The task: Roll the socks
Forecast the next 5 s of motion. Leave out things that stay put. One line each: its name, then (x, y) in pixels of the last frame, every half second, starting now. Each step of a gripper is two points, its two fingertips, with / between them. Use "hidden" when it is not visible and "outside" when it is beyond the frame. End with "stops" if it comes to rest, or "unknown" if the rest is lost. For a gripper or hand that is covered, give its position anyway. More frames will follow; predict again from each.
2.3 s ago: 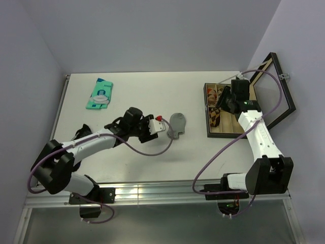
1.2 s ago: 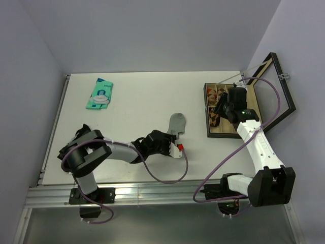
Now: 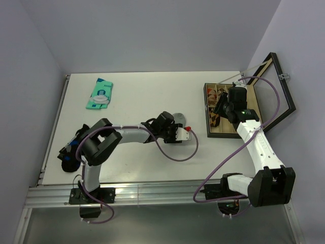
grey sock: (177, 126) (177, 124) (167, 126) (158, 137) (152, 145) (151, 143) (152, 142) (152, 141) (152, 141) (152, 141) (154, 142)
robot's left gripper: (177, 132)/(177, 139) (174, 134)/(173, 136) (161, 137)/(161, 137) (151, 153)/(151, 153) (149, 155)/(150, 156) (150, 145)/(151, 147) (143, 124)/(146, 125) (117, 98)/(122, 98) (114, 100)/(118, 100) (113, 102)/(118, 103) (112, 110)/(117, 111)
robot's right gripper: (215, 109)/(222, 112) (215, 109)/(222, 111) (210, 110)/(217, 112) (192, 121)/(198, 121) (180, 136)/(186, 134) (170, 144)/(176, 141) (152, 150)/(157, 146) (137, 152)/(141, 148) (141, 152)/(144, 149) (143, 151)/(145, 149) (150, 152)/(150, 152)

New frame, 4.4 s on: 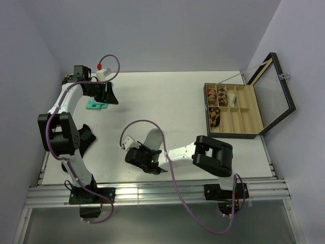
grey sock: (152, 141) (154, 142) (154, 144) (155, 145) (155, 146) (156, 146) (156, 147) (158, 149) (159, 151) (161, 152) (160, 158)
robot's left gripper: (113, 102)/(118, 103) (113, 108)/(118, 109) (121, 120)/(126, 125) (135, 132)/(139, 145) (144, 147)/(143, 162) (148, 145)/(147, 158) (152, 151)/(150, 162) (155, 153)/(154, 161) (156, 160)/(156, 162) (158, 161)/(158, 162) (153, 163)/(153, 164)
robot's right gripper: (143, 152)/(145, 148) (149, 153)/(149, 153) (151, 151)/(151, 151) (149, 156)/(149, 156) (150, 155)/(150, 155) (152, 157)/(152, 157) (152, 158)/(152, 158) (154, 160)/(154, 160) (157, 163)/(157, 163) (160, 158)/(162, 158) (171, 150)/(174, 150)

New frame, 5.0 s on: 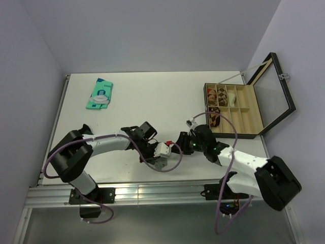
grey sock: (160, 158) (154, 159) (150, 159) (149, 159) (148, 159) (147, 159) (145, 158) (143, 159) stops
robot's left gripper: (154, 163)/(154, 163) (146, 166)/(146, 167) (142, 167)/(142, 168) (142, 167)/(142, 167) (142, 167)/(142, 167) (141, 167)/(141, 167) (140, 166)/(140, 167) (141, 161)/(141, 164) (131, 135)/(133, 137) (124, 133)/(129, 142) (135, 144)/(135, 159)
robot's right gripper: (170, 150)/(173, 150) (166, 155)/(170, 154) (150, 169)/(154, 166) (144, 173)/(147, 168) (144, 168)/(148, 164) (144, 169)/(148, 164) (143, 166)/(143, 165) (143, 166)/(143, 166) (142, 169)/(142, 169) (142, 168)/(142, 168) (144, 167)/(144, 167)

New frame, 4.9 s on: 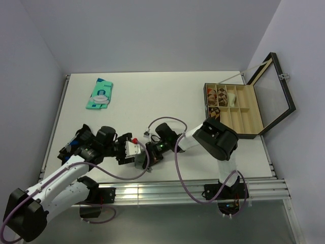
robot's left gripper: (133, 142)/(135, 157) (139, 155)/(137, 169) (142, 161)/(140, 173) (143, 160)/(142, 168) (144, 163)/(144, 167) (143, 164)/(143, 164) (137, 162)/(137, 162) (136, 164)/(136, 164) stops
robot's right gripper: (144, 168)/(144, 168) (145, 167)/(145, 167) (146, 166)/(146, 166) (146, 166)/(146, 166) (147, 166)/(147, 166) (148, 161)/(152, 162) (163, 150)/(168, 150) (158, 160)/(162, 156) (140, 170)/(143, 165) (138, 172)/(141, 166) (138, 170)/(142, 163)

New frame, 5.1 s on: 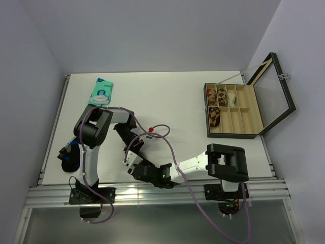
grey sock: (140, 160) (140, 160) (140, 160) (141, 160) (142, 158) (144, 157) hidden (147, 158) (147, 157) (146, 158) (145, 160)
robot's left gripper: (136, 165)/(136, 165) (135, 166)/(135, 166) (136, 162)/(136, 163) (139, 148)/(139, 151) (126, 127)/(128, 133) (134, 146)/(135, 158) (142, 155)/(140, 167) (143, 160)/(143, 160) (143, 159)/(143, 159) (142, 162)/(142, 162) (141, 164)/(141, 164)
robot's right gripper: (137, 169)/(141, 163) (136, 167)/(141, 161) (138, 165)/(138, 165) (144, 166)/(144, 166) (145, 164)/(145, 164) (146, 163)/(146, 163) (146, 163)/(146, 163) (147, 162)/(148, 162) (159, 155)/(164, 154) (166, 150)/(171, 148) (151, 166)/(155, 162)

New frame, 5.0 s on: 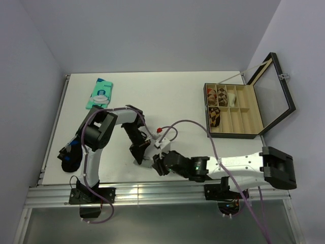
grey sock: (145, 160) (142, 161) (142, 161) (142, 161) (142, 161) (142, 162) (142, 162) (142, 161) (151, 153) (156, 142) (189, 121)
robot's left gripper: (141, 164)/(141, 164) (141, 164)/(141, 164) (140, 165)/(140, 165) (140, 165)/(140, 165) (140, 165)/(140, 165) (139, 165)/(139, 165) (139, 160)/(140, 161) (138, 149)/(138, 150) (129, 132)/(130, 133) stops
robot's right gripper: (152, 165)/(157, 161) (141, 167)/(145, 161) (143, 163)/(149, 157) (142, 163)/(148, 157) (141, 164)/(147, 158) (141, 163)/(142, 162) (142, 162)/(142, 162) (142, 160)/(142, 160) (151, 153)/(151, 153) (157, 140)/(157, 140) (187, 119)/(187, 119)

